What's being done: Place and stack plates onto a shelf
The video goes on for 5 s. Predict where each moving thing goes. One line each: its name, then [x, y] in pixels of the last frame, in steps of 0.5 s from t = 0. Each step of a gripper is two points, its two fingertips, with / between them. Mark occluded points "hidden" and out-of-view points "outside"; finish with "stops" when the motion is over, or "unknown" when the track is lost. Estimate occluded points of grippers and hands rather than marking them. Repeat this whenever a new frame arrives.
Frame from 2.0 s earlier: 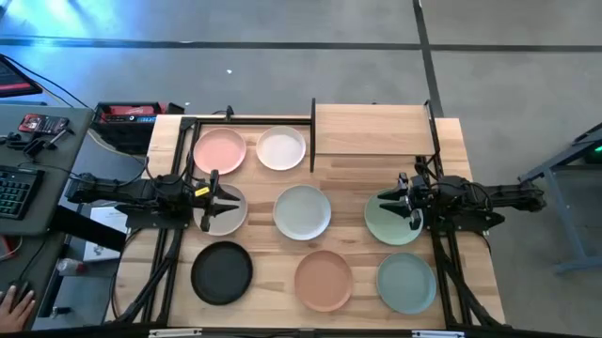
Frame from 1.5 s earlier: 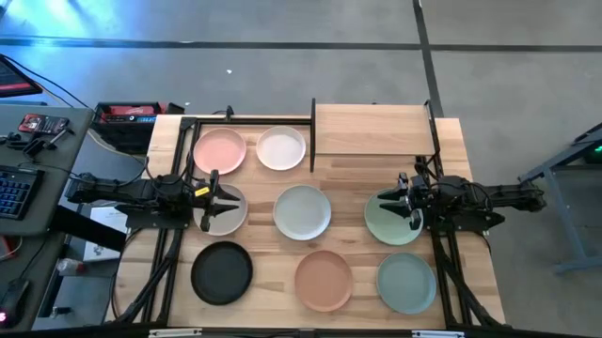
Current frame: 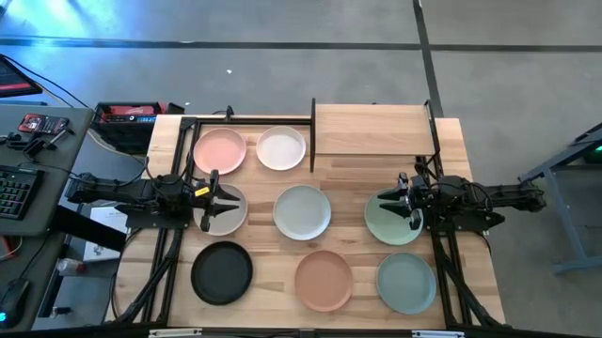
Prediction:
robot's left gripper: [240, 201]/[239, 207] [240, 200]/[239, 206] [240, 198]/[240, 203] [240, 191]/[240, 193] [239, 186]/[240, 188] [229, 164]/[228, 167] [230, 159]/[230, 163] [241, 166]/[242, 169] stops
robot's right gripper: [379, 206]/[378, 198] [379, 206]/[378, 198] [379, 206]/[378, 198] [379, 205]/[378, 198] [380, 199]/[378, 192] [406, 172]/[404, 164] [396, 171]/[396, 166] [369, 214]/[373, 210] [365, 216]/[371, 213] stops

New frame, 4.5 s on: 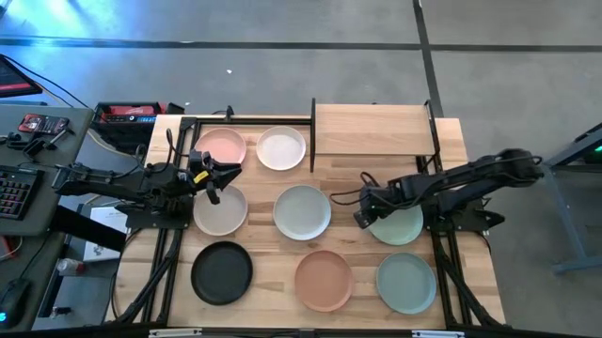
light green plate: [393, 217] [394, 212] [392, 206] [385, 206] [374, 209] [368, 215] stops
robot's right gripper: [362, 217]/[368, 214] [364, 221]/[369, 217] [366, 221]/[367, 221] [364, 221]/[364, 221] [353, 218]/[353, 218] [353, 215]/[353, 215] [349, 220]/[351, 217] [347, 231]/[352, 226] [347, 237]/[352, 231] stops

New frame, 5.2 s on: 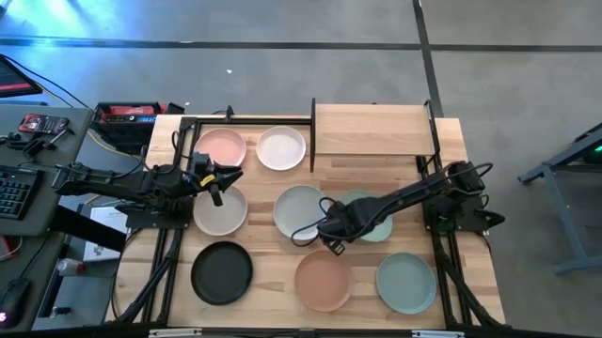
light green plate: [363, 216] [358, 212] [360, 175] [363, 132] [379, 107] [390, 117] [399, 122] stops
robot's right gripper: [348, 231]/[348, 231] [340, 227]/[340, 227] [341, 192]/[341, 192] [344, 150]/[344, 150] [361, 129]/[361, 129] [372, 134]/[372, 134] [375, 135]/[375, 135] [375, 138]/[375, 138] [375, 138]/[376, 138] [368, 139]/[372, 136] [346, 129]/[351, 127]

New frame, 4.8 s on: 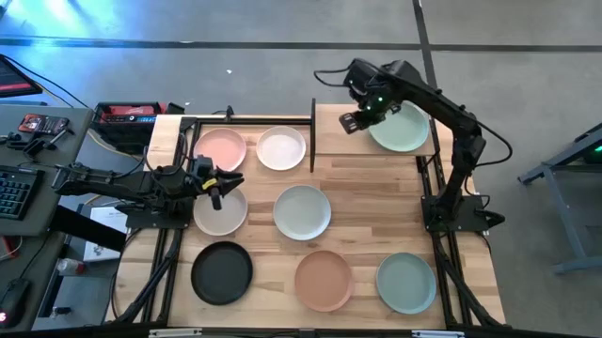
pale blue-grey plate: [302, 212] [302, 212] [302, 212] [302, 212] [302, 212] [302, 212] [302, 212] [302, 212] [300, 210] [299, 201] [307, 192]
robot's left gripper: [243, 176]/[244, 180] [241, 172]/[241, 178] [258, 188]/[258, 194] [274, 203]/[272, 209] [280, 213]/[278, 218] [281, 225]/[278, 230] [283, 224]/[279, 228] [282, 224]/[279, 227] [283, 228]/[283, 229] [281, 221]/[281, 221] [289, 213]/[288, 213]
robot's right gripper: [357, 129]/[362, 127] [337, 146]/[341, 143] [332, 181]/[337, 177] [333, 191]/[338, 187] [333, 191]/[338, 187] [334, 191]/[339, 187] [333, 191]/[338, 187] [333, 191]/[338, 187] [333, 190]/[338, 186] [332, 180]/[338, 175] [333, 165]/[342, 159]

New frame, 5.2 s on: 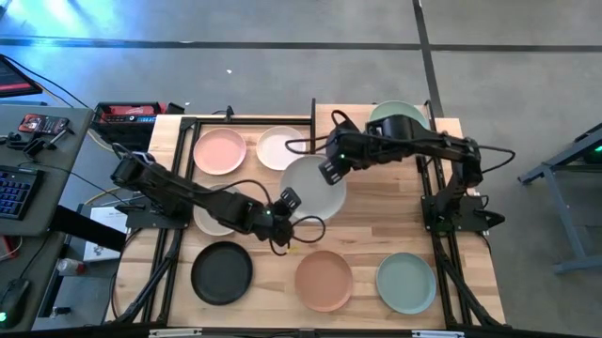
pale blue-grey plate: [313, 188] [319, 184] [320, 182] [319, 181] [318, 177] [319, 175] [319, 175] [320, 174] [324, 172] [337, 155] [355, 135]
robot's left gripper: [294, 210]/[294, 210] [300, 204]/[300, 204] [300, 201]/[300, 201] [298, 202]/[298, 202] [298, 196]/[298, 197] [299, 194]/[299, 194] [301, 196]/[300, 197] [304, 195]/[301, 199] [298, 195]/[296, 202] [298, 192]/[296, 199] [295, 170]/[295, 177]
robot's right gripper: [334, 163]/[342, 157] [334, 163]/[342, 157] [335, 161]/[341, 156] [335, 159]/[341, 154] [336, 154]/[343, 149] [339, 152]/[341, 151] [340, 152]/[340, 152] [341, 157]/[341, 157] [345, 154]/[345, 154] [358, 134]/[358, 134] [382, 110]/[382, 110]

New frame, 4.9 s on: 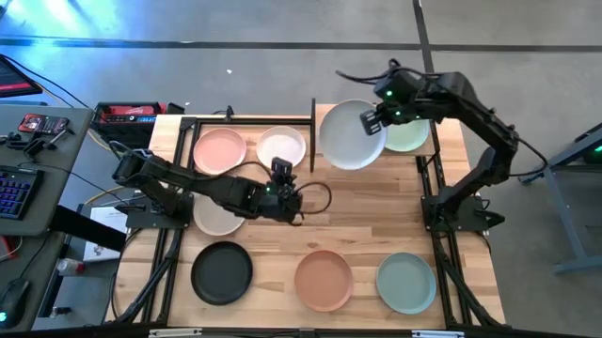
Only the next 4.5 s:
pale blue-grey plate: [353, 134] [365, 140] [380, 138] [397, 123] [398, 120] [395, 122] stops
robot's left gripper: [296, 175]/[295, 182] [292, 154]/[292, 161] [288, 142]/[288, 149] [287, 139]/[287, 146] [286, 137]/[287, 145] [286, 136]/[286, 144] [286, 136]/[286, 143] [279, 151]/[281, 158] [256, 157]/[259, 163] [242, 160]/[246, 165]
robot's right gripper: [378, 113]/[378, 113] [394, 111]/[394, 111] [408, 130]/[408, 130] [427, 130]/[427, 130] [426, 131]/[426, 131] [422, 131]/[423, 132] [419, 129]/[423, 133] [390, 129]/[394, 130] [374, 135]/[376, 134] [374, 136]/[376, 135]

